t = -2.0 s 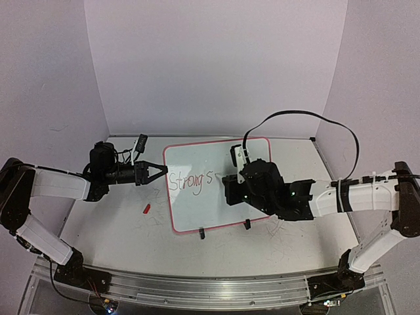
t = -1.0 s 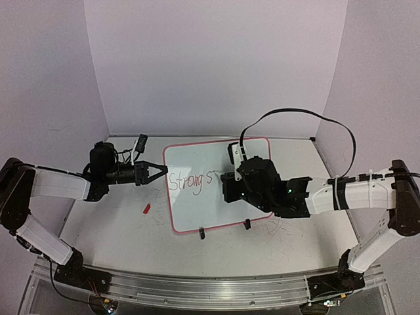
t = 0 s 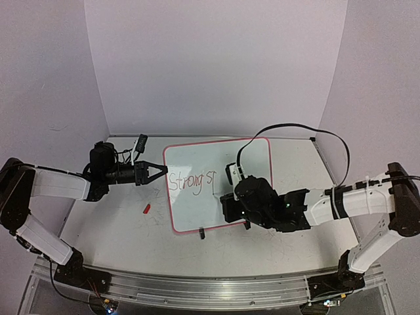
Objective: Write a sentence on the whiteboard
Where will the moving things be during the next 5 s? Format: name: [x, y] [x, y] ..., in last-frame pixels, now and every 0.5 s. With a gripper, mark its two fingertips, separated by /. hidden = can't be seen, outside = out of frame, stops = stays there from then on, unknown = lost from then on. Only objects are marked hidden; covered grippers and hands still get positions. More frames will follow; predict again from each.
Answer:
red-ink marker: [224, 202] [227, 181] [225, 179] [226, 179] [227, 179] [226, 185] [231, 184] [238, 181] [235, 184] [231, 188] [230, 182]
right gripper: [222, 197]/[220, 200] [225, 177]/[223, 180] [223, 174]/[221, 177] [224, 175]/[222, 178] [225, 175]/[223, 178] [224, 180]/[222, 183] [229, 179]/[227, 183] [237, 177]/[235, 180] [233, 180]/[231, 183] [229, 184]/[227, 187] [228, 177]/[226, 180]

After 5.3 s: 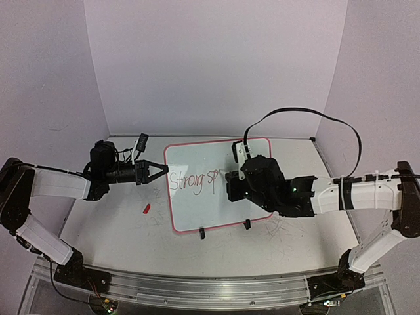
red-ink marker: [229, 178] [230, 179] [229, 181] [229, 182] [230, 187] [233, 181] [233, 180] [233, 181] [233, 189] [234, 185] [235, 181]
right gripper: [227, 173]/[225, 177] [228, 175]/[226, 178] [227, 176]/[225, 179] [227, 178]/[225, 181] [227, 182]/[226, 186] [231, 176]/[229, 180] [231, 176]/[229, 179] [231, 177]/[229, 180] [231, 185]/[229, 188] [232, 181]/[230, 184] [233, 176]/[231, 179]

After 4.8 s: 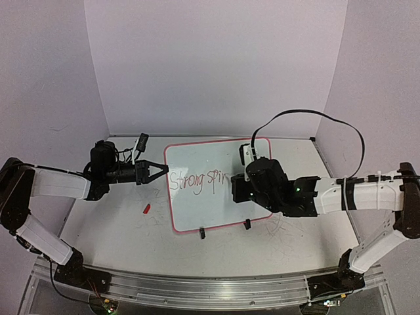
red-ink marker: [234, 182] [235, 179] [235, 177] [238, 179] [238, 181] [237, 185] [236, 190] [243, 180] [241, 182] [240, 177] [240, 176]
right gripper: [232, 177]/[231, 180] [233, 175]/[232, 178] [234, 172]/[232, 176] [236, 174]/[234, 177] [236, 176]/[234, 179] [235, 180]/[233, 184] [234, 185]/[232, 188] [241, 176]/[240, 179] [240, 177]/[238, 180] [238, 173]/[236, 176] [238, 172]/[236, 175]

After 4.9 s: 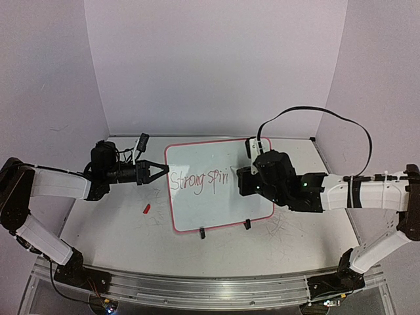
red-ink marker: [240, 175] [240, 183] [240, 183] [240, 181] [240, 180] [245, 181] [247, 181] [248, 182] [249, 182] [249, 180] [248, 179]
right gripper: [238, 170]/[236, 173] [237, 178]/[235, 181] [238, 179]/[236, 182] [238, 177]/[236, 180] [238, 176]/[236, 179] [243, 176]/[241, 179] [245, 177]/[243, 180] [246, 177]/[244, 181] [247, 178]/[245, 181] [247, 176]/[245, 179] [246, 174]/[244, 177]

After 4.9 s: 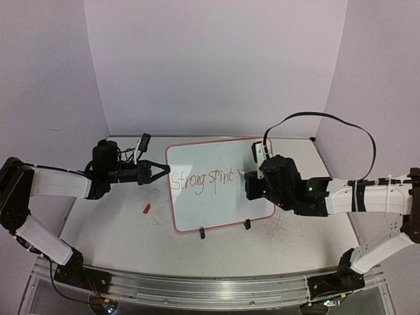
red-ink marker: [248, 178] [249, 182] [249, 184] [250, 182] [251, 180] [252, 181] [253, 183] [254, 182] [256, 178] [258, 175] [259, 173]
right gripper: [245, 173]/[244, 177] [246, 177]/[245, 181] [247, 180]/[245, 183] [248, 178]/[246, 181] [248, 175]/[247, 178] [250, 176]/[248, 179] [251, 179]/[249, 182] [252, 177]/[250, 181] [254, 174]/[252, 177] [256, 170]/[254, 174] [257, 169]/[255, 172]

